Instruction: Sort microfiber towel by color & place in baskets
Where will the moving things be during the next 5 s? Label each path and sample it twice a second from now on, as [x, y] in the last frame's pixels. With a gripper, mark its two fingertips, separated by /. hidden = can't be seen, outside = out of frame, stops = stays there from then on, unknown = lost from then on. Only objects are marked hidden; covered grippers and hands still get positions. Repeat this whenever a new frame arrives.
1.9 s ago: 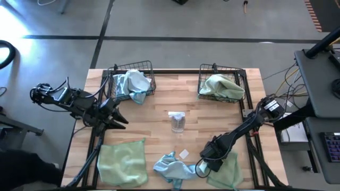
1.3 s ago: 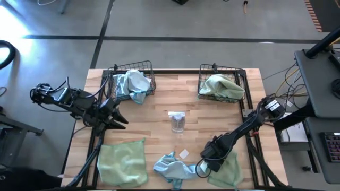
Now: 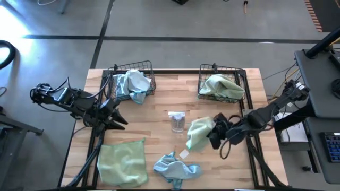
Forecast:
green microfiber towel: [201, 133] [195, 123] [198, 121] [198, 123] [218, 92] [222, 77] [226, 65] [224, 70] [220, 76] [218, 76] [213, 78]
robot's right gripper: [203, 135]/[203, 134] [200, 118]/[200, 117] [202, 118]/[202, 117] [201, 119]/[201, 118] [217, 88]/[218, 87] [221, 70]/[222, 70] [227, 59]/[228, 59] [225, 66]/[226, 66] [221, 74]/[222, 74] [219, 75]/[222, 74] [216, 78]/[222, 75]

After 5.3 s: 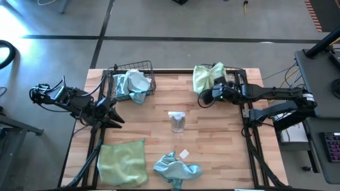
robot's left gripper: [124, 123]/[122, 127] [123, 125]/[120, 129] [120, 124]/[118, 128] [117, 126]/[114, 130] [116, 128]/[112, 131] [117, 128]/[114, 131] [134, 142]/[130, 145] [145, 156]/[143, 160] [157, 157]/[156, 161] [164, 162]/[163, 167] [166, 165]/[165, 169]
robot's right gripper: [205, 90]/[210, 88] [189, 98]/[190, 96] [182, 126]/[183, 124] [190, 147]/[192, 143] [191, 160]/[194, 156] [186, 166]/[188, 162] [180, 172]/[182, 167] [178, 173]/[180, 168] [179, 175]/[181, 170] [181, 176]/[183, 171] [186, 182]/[188, 177]

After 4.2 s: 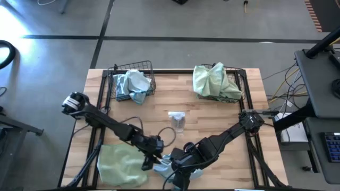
blue microfiber towel: [176, 169] [176, 169] [176, 169] [176, 169] [177, 169] [177, 170] [173, 161] [159, 139] [150, 121] [132, 99] [117, 81]
robot's left gripper: [162, 160]/[161, 164] [165, 164]/[163, 168] [166, 165]/[165, 169] [165, 166]/[165, 168] [165, 167]/[165, 167] [165, 172]/[165, 172] [164, 159]/[164, 159] [159, 138]/[159, 138] [146, 110]/[146, 110] [119, 74]/[119, 74] [106, 70]/[106, 70]
robot's right gripper: [180, 175]/[182, 170] [182, 178]/[184, 173] [187, 184]/[189, 178] [188, 184]/[189, 179] [188, 184]/[189, 179] [188, 184]/[189, 179] [188, 185]/[190, 179] [189, 186]/[190, 180] [189, 185]/[190, 179] [184, 175]/[186, 169] [179, 160]/[182, 155]

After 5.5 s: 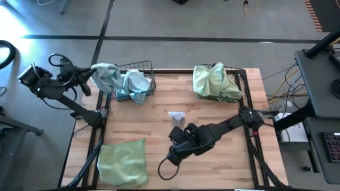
robot's left gripper: [97, 69]/[97, 69] [104, 77]/[104, 77] [106, 76]/[106, 76] [94, 63]/[94, 63] [96, 67]/[97, 67] [98, 69]/[101, 71] [96, 66]/[101, 70] [97, 67]/[102, 71] [96, 66]/[101, 70] [94, 64]/[99, 67] [102, 72]/[107, 77]
robot's right gripper: [174, 146]/[177, 141] [174, 142]/[177, 138] [179, 136]/[182, 132] [181, 134]/[184, 130] [178, 133]/[181, 129] stops

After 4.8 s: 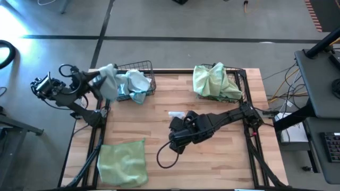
blue microfiber towel: [108, 83] [109, 86] [109, 90] [110, 89] [111, 88] [113, 86] [121, 80] [130, 77] stops
robot's left gripper: [103, 71]/[107, 76] [102, 75]/[105, 80] [104, 78]/[107, 84] [99, 72]/[103, 78] [103, 73]/[106, 79] [111, 75]/[114, 82] [114, 67]/[119, 72] [124, 66]/[128, 70] [125, 70]/[128, 74] [114, 84]/[117, 87] [109, 95]/[110, 98]

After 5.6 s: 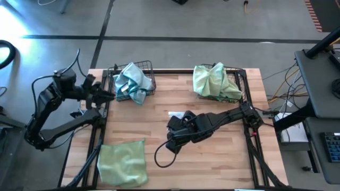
robot's left gripper: [115, 95]/[115, 98] [116, 84]/[115, 88] [135, 82]/[133, 86] [136, 116]/[130, 123] [125, 141]/[121, 148] [122, 137]/[121, 144] [124, 149]/[122, 155] [129, 156]/[128, 162] [128, 159]/[127, 165] [128, 163]/[127, 170] [130, 162]/[128, 170]
robot's right gripper: [172, 133]/[175, 129] [173, 134]/[175, 129] [178, 132]/[180, 127] [181, 131]/[183, 126] [181, 133]/[184, 128] [184, 141]/[186, 136] [184, 142]/[186, 137] stops

